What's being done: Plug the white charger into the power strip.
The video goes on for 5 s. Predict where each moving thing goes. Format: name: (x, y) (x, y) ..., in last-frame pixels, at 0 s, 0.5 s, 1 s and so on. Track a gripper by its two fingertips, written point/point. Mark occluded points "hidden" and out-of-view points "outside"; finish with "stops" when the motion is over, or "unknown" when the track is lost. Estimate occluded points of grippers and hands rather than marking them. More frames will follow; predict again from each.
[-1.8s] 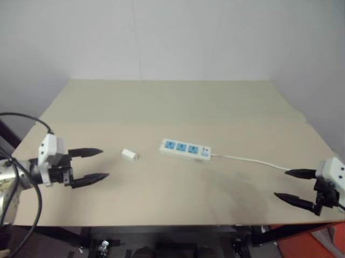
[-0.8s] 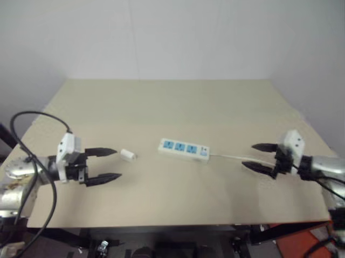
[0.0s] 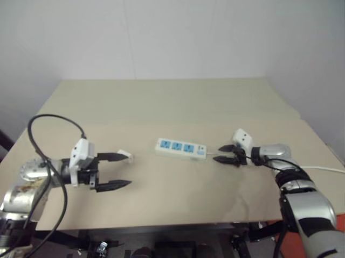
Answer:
white power strip with blue sockets: (181, 149) (182, 146) (185, 159) (185, 158) (186, 158) (186, 157) (186, 157) (182, 165) (174, 174) (169, 176) (169, 176)
left gripper: (129, 157)/(132, 182) (132, 160)/(134, 184) (133, 160)/(135, 185) (134, 159)/(136, 184) (135, 159)/(137, 183) (135, 159)/(137, 183) (135, 159)/(137, 183) (135, 149)/(138, 173) (136, 132)/(131, 154) (140, 130)/(127, 149) (137, 139)/(124, 156)
right gripper: (218, 149)/(212, 158) (216, 155)/(213, 158) (219, 174)/(217, 177) (217, 168)/(210, 175) (214, 161)/(204, 173) (211, 159)/(198, 173) (206, 160)/(194, 173) (203, 164)/(195, 180) (196, 167)/(193, 187) (191, 166)/(189, 186) (190, 166)/(189, 186)

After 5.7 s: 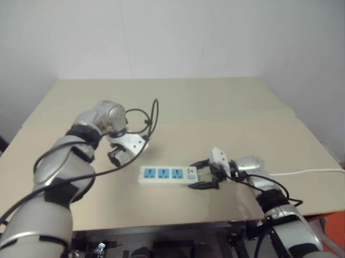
white charger: (122, 157) (123, 157) (128, 153) (137, 141) (160, 138) (167, 161) (170, 166) (174, 167) (175, 168) (175, 169) (173, 171)
left gripper: (133, 152)/(120, 167) (129, 154)/(121, 166) (132, 151)/(128, 159) (144, 140)/(140, 148) (164, 125)/(163, 133) (171, 151)/(171, 159) (176, 157)/(175, 163) (179, 158)/(178, 165) (181, 159)/(180, 166) (179, 161)/(179, 168) (178, 162)/(178, 170)

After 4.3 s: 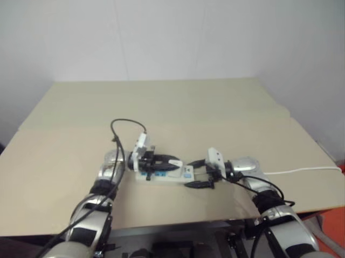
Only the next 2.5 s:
left gripper: (181, 160)/(180, 167) (178, 162)/(178, 170) (177, 162)/(178, 171) (167, 154)/(166, 170) (156, 146)/(154, 169) (115, 150)/(114, 176)
right gripper: (186, 165)/(184, 185) (186, 165)/(184, 185) (185, 166)/(183, 185) (186, 165)/(183, 186) (187, 165)/(183, 186) (212, 162)/(212, 184)

